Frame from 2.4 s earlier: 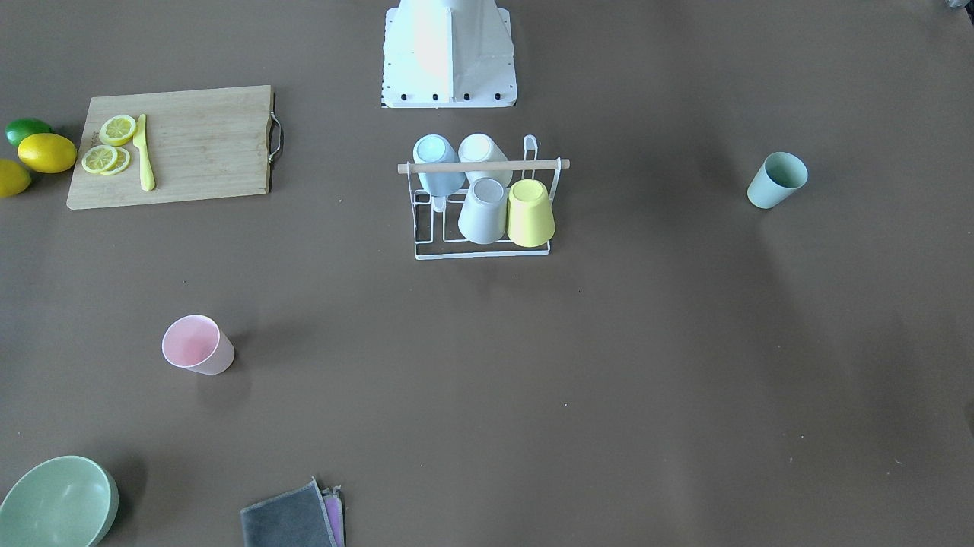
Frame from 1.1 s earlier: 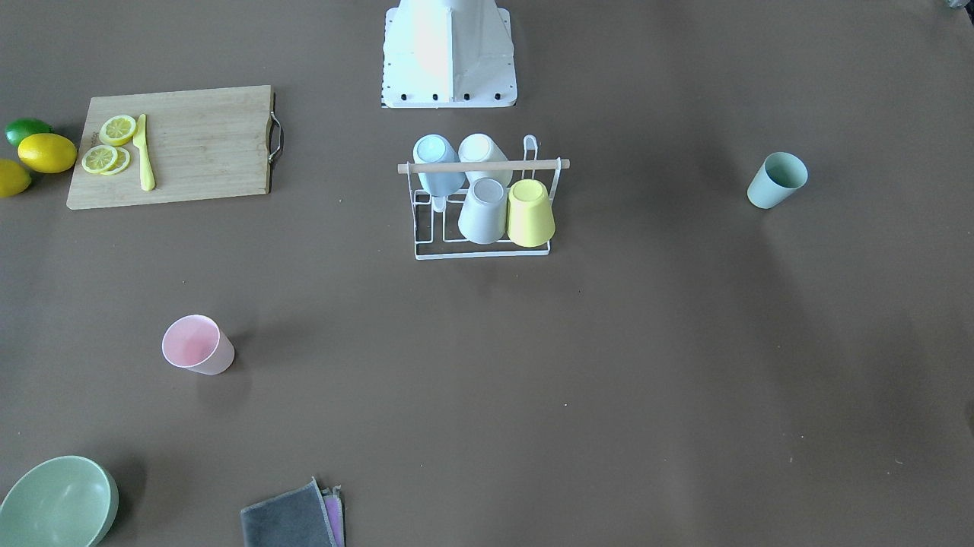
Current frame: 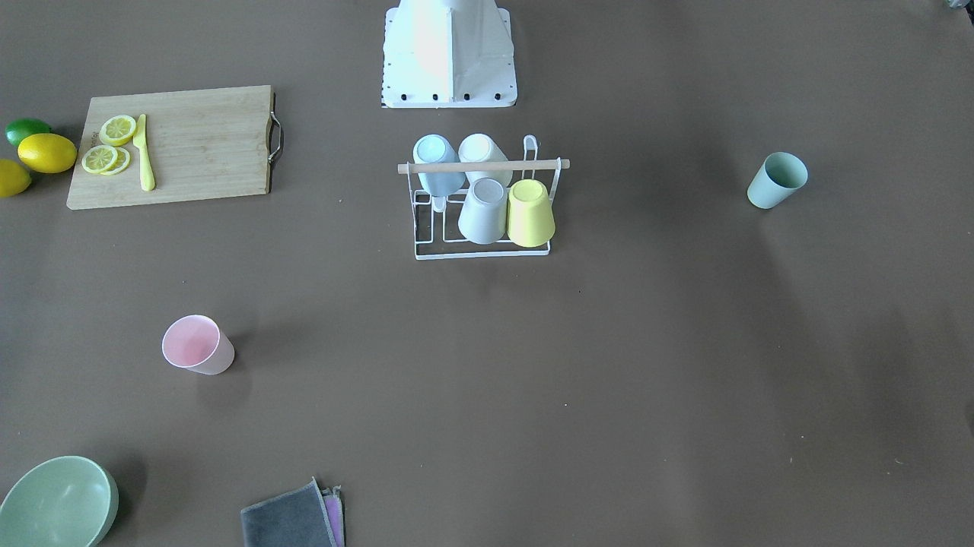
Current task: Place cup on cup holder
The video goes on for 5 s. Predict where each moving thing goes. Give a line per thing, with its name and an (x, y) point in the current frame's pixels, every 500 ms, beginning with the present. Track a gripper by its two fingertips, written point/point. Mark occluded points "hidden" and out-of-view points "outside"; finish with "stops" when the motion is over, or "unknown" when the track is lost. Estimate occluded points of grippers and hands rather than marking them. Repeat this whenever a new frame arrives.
robot's left gripper: outside outside outside/(948, 252) (964, 258)/(908, 258) (914, 260)/(858, 259) (893, 261)/(834, 259) (888, 268)/(830, 256) (888, 280)/(829, 263) (880, 276)/(822, 260) (864, 278)/(806, 262) (833, 268)/(779, 250)
robot's right gripper: outside outside outside outside outside (85, 249)/(15, 255) (134, 281)/(62, 289) (164, 354)/(87, 366) (186, 400)/(107, 417) (190, 424)/(113, 446) (210, 418)/(139, 442)

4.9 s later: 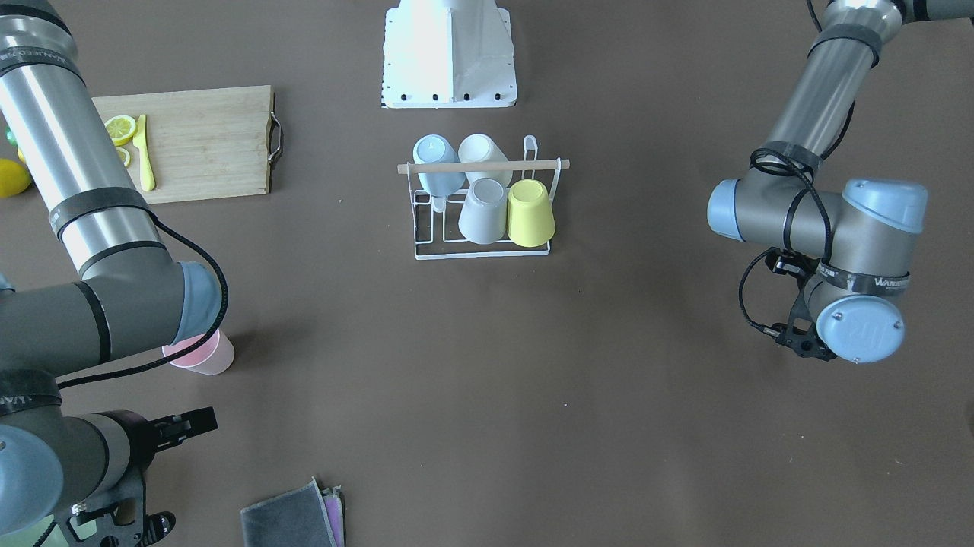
robot's left gripper: (842, 271)/(787, 253) (816, 256)/(765, 237) (803, 237)/(754, 216) (807, 224)/(759, 203) (802, 218)/(755, 196) (801, 213)/(759, 189) (804, 202)/(761, 178) (807, 197)/(765, 173) (803, 193)/(760, 169) (797, 186)/(756, 163) (797, 176)/(756, 154)
robot's right gripper: (199, 423)/(126, 447) (226, 410)/(159, 435) (226, 388)/(160, 416) (232, 374)/(169, 402) (237, 361)/(176, 388) (232, 354)/(174, 383) (238, 346)/(181, 376) (240, 342)/(184, 372) (235, 340)/(180, 370) (226, 343)/(186, 365) (218, 356)/(175, 380)

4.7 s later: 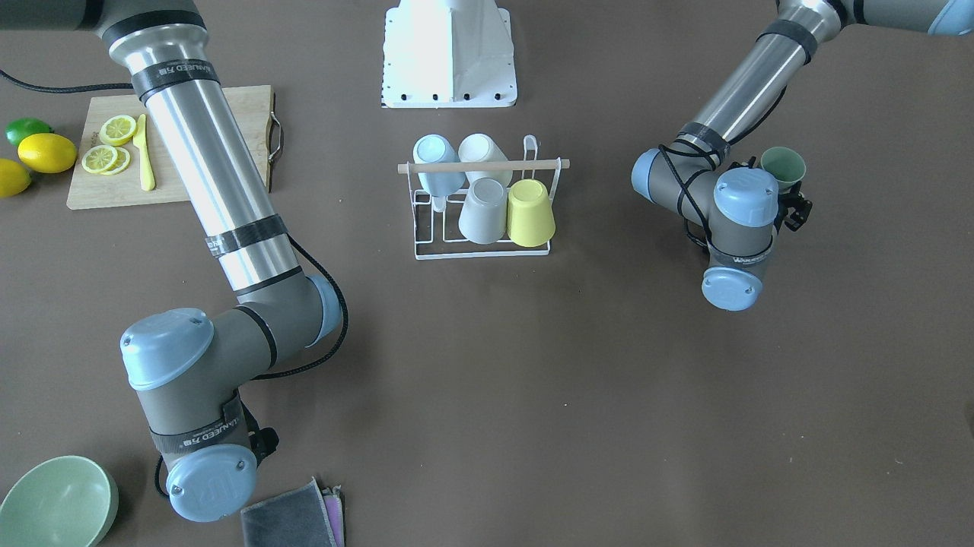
pink cup: hidden hidden hidden hidden (193, 386) (214, 391) (251, 399) (310, 393) (329, 365) (336, 332) (356, 301)
mint green cup: (776, 173) (775, 171) (777, 183) (786, 219) (794, 256) (777, 268) (740, 261) (701, 189) (655, 148) (609, 117) (573, 109)
robot's left gripper: (795, 183)/(754, 160) (800, 171)/(759, 150) (801, 169)/(764, 150) (815, 179)/(780, 161) (835, 239)/(799, 214) (814, 291)/(780, 258) (759, 277)/(727, 245) (719, 212)/(688, 182) (663, 158)/(636, 126) (614, 132)/(590, 99) (574, 143)/(555, 108)
robot's right gripper: (223, 346)/(182, 369) (219, 369)/(173, 394) (202, 405)/(150, 434) (198, 406)/(146, 437) (212, 398)/(158, 426) (241, 395)/(191, 427) (294, 391)/(249, 426) (350, 386)/(307, 425) (356, 363)/(314, 407) (360, 325)/(322, 370) (374, 297)/(341, 343)

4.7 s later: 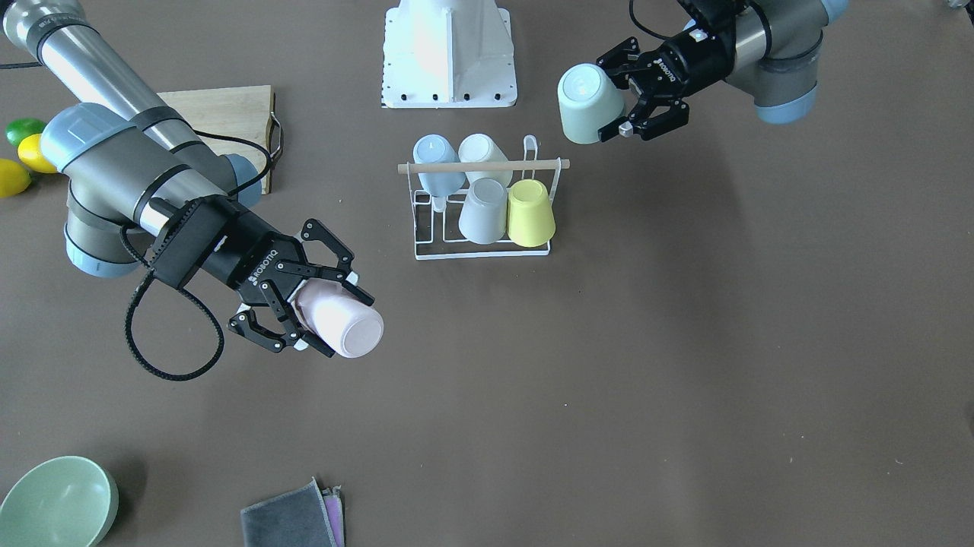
pink cup: (339, 318) (368, 289) (397, 255) (423, 217) (436, 204) (450, 214) (457, 208) (456, 202) (453, 200) stops
mint green cup: (589, 103) (561, 112) (540, 119) (532, 119) (530, 120) (528, 148) (528, 158) stops
robot's left gripper: (598, 136)/(575, 102) (562, 144)/(545, 109) (546, 151)/(532, 117) (538, 147)/(526, 114) (538, 148)/(526, 115) (542, 149)/(528, 109) (562, 140)/(544, 100) (693, 189)/(648, 147) (863, 257)/(801, 225) outside/(924, 216) outside
robot's right gripper: (372, 308)/(337, 354) (381, 289)/(349, 335) (429, 239)/(404, 284) (448, 199)/(429, 245) (460, 186)/(444, 231) (473, 200)/(457, 244) (482, 191)/(467, 235) (477, 183)/(463, 226) (476, 181)/(463, 223) (473, 179)/(460, 221) (466, 179)/(454, 221)

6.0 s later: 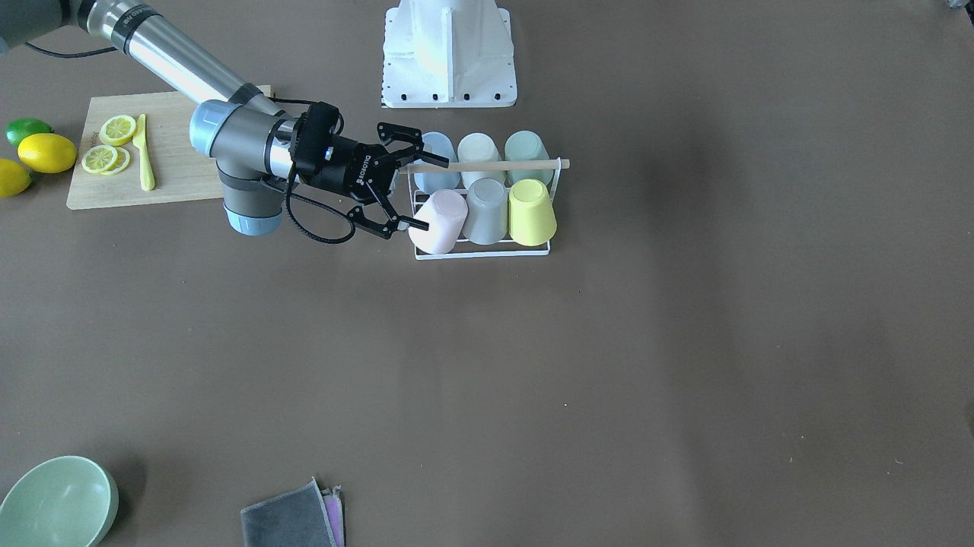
robot's right gripper: (450, 168)/(431, 226) (429, 181)/(406, 241) (357, 277)/(308, 334) (291, 304)/(226, 345) (233, 297)/(159, 315) (132, 272)/(51, 274) outside outside outside outside outside

